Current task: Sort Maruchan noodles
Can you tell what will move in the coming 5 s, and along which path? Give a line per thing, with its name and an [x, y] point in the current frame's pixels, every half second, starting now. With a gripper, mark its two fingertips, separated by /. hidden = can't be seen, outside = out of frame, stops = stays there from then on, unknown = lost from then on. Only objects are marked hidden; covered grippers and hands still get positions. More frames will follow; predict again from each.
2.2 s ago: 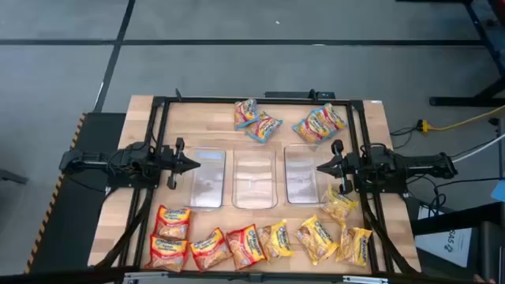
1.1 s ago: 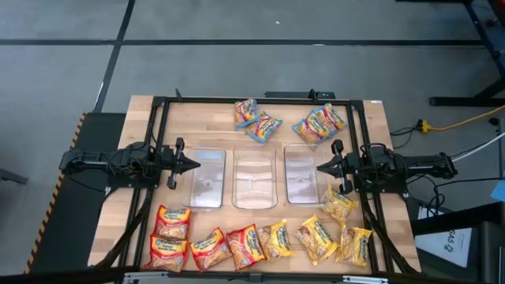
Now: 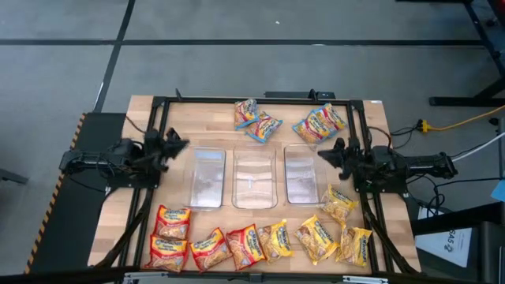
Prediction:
robot's left gripper: [189, 138]/[189, 138] [162, 111]/[162, 111] [203, 100]/[203, 100] [241, 93]/[241, 93] [249, 100]/[251, 104] [248, 107]/[251, 111] [248, 112]/[251, 117] [250, 117]/[251, 119] [250, 116]/[250, 116] stops
robot's right gripper: [318, 151]/[318, 150] [324, 138]/[324, 138] [324, 138]/[324, 137] [321, 143]/[321, 142] [319, 145]/[319, 145] stops

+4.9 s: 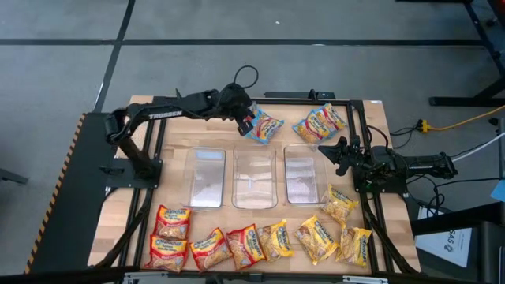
blue-edged noodle packet: [249, 118] [249, 133] [250, 149] [253, 164] [257, 168] stops
robot's left gripper: [250, 112]/[250, 112] [248, 128]/[248, 128] [250, 137]/[250, 137] [252, 144]/[252, 144] [257, 156]/[257, 156] [227, 155]/[227, 155] [211, 136]/[211, 136] [182, 133]/[182, 133] [178, 129]/[178, 129] stops
robot's right gripper: [318, 148]/[318, 147] [318, 148]/[318, 147] [318, 149]/[318, 149] [317, 154]/[317, 153] [317, 158]/[316, 157] [322, 149]/[321, 148] [280, 143]/[280, 142] [257, 156]/[261, 149] [257, 166]/[262, 159] [255, 161]/[262, 155] [258, 159]/[264, 155]

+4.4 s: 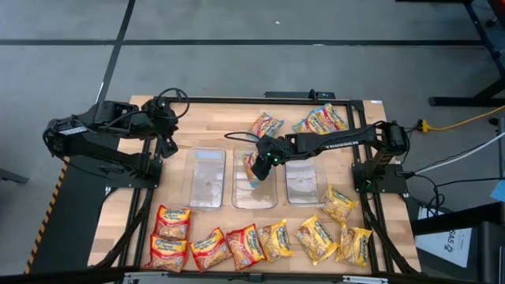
robot's right gripper: [255, 163]/[261, 157] [258, 159]/[265, 154] [256, 165]/[262, 160] [255, 167]/[260, 163] [255, 167]/[259, 165] [256, 167]/[258, 165] [255, 166]/[256, 166] [245, 160]/[249, 157] [250, 163]/[255, 159] [256, 166]/[261, 162] [257, 166]/[261, 163]

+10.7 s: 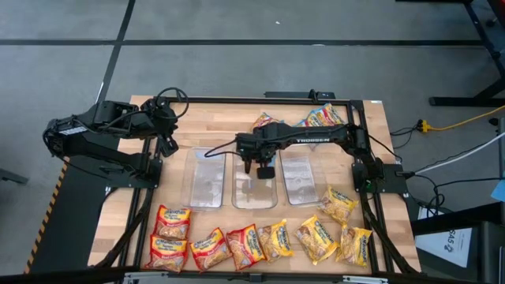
robot's right gripper: [260, 157]/[260, 157] [258, 157]/[258, 157] [257, 152]/[257, 152] [256, 155]/[256, 155] [254, 154]/[254, 154] [254, 154]/[254, 154] [256, 154]/[255, 151] [267, 139]/[266, 136] [299, 111]/[301, 108] [280, 124]/[282, 122] [277, 123]/[286, 119]

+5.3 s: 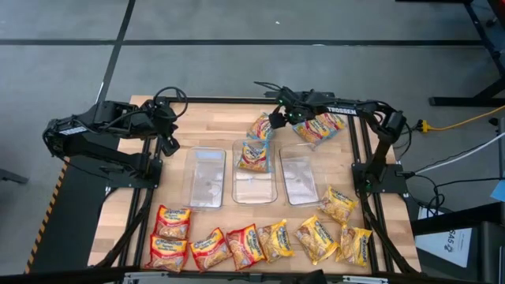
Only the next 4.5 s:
blue-edged noodle packet: [264, 128] [262, 128] [258, 128] [256, 128] [265, 118] [268, 117] [262, 145] [261, 161] [261, 163] [259, 166]
robot's right gripper: [280, 123]/[289, 121] [272, 126]/[281, 125] [272, 126]/[275, 126] [271, 126]/[271, 126] [268, 112]/[268, 112] [270, 108]/[270, 108] [265, 139]/[265, 139] [268, 156]/[268, 156] [268, 159]/[268, 159] [264, 163]/[264, 163]

